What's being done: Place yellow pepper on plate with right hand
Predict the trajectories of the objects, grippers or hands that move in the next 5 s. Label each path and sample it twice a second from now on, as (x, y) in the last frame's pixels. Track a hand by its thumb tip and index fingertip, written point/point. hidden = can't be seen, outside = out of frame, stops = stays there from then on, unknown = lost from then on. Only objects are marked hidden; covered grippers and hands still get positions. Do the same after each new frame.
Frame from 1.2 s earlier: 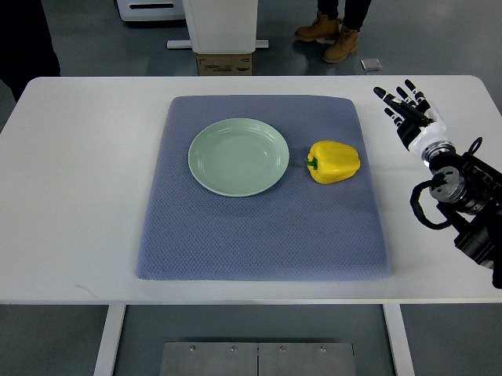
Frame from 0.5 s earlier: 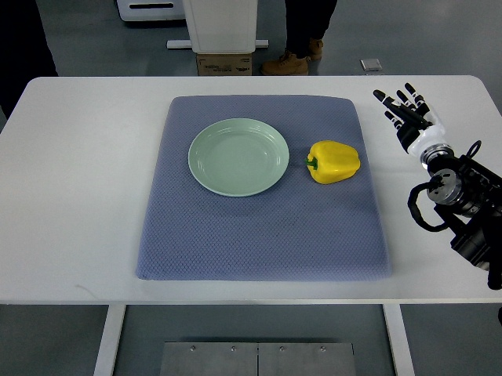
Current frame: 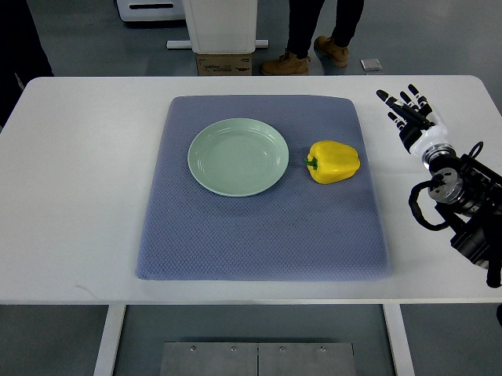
yellow bell pepper: (333, 162) (333, 162) (333, 162) (333, 162) (333, 162) (333, 162) (333, 162) (331, 161) (331, 159) (328, 150) (286, 150)
five-fingered robot hand: (377, 92)/(409, 85) (371, 80)/(402, 70) (345, 95)/(374, 59) (332, 139)/(350, 78) (341, 158)/(340, 89) (345, 178)/(338, 110) (336, 186)/(325, 120) (332, 183)/(320, 130) (330, 179)/(317, 137) (326, 171)/(314, 129) (284, 172)/(271, 128)

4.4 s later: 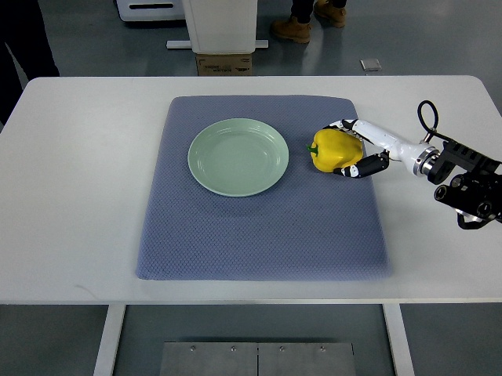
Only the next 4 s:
yellow bell pepper: (336, 150) (294, 150) (251, 150) (236, 153) (239, 158) (241, 163) stops
five-fingered robot hand: (334, 171)/(322, 129) (292, 171)/(279, 128) (251, 172)/(236, 127) (240, 159)/(233, 107) (248, 138)/(255, 77) (257, 117)/(276, 46) (276, 105)/(303, 44) (298, 97)/(332, 51) (311, 92)/(349, 55)

